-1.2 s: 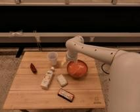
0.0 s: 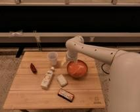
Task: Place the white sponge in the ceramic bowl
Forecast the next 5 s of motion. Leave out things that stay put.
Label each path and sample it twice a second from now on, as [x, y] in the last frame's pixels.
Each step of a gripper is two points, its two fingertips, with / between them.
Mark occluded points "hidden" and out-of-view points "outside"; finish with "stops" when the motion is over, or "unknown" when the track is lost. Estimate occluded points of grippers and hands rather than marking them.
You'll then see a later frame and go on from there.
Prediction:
robot's right gripper: [75, 64]/[62, 66] [75, 64]/[62, 66] [75, 64]/[62, 66] [75, 64]/[62, 66] [72, 66]/[59, 70] [65, 74]/[51, 82] [64, 76]/[51, 84] [66, 75]/[53, 82] [66, 75]/[53, 83] [63, 78]/[56, 82] [59, 79]/[58, 80]

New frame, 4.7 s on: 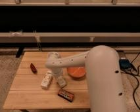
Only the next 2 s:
white sponge: [61, 82] [61, 79] [66, 69] [73, 66] [77, 64]
robot's right gripper: [62, 79]/[57, 82] [59, 77]/[58, 77] [65, 67]/[62, 68] [79, 61]/[68, 64] [83, 62]/[70, 64]

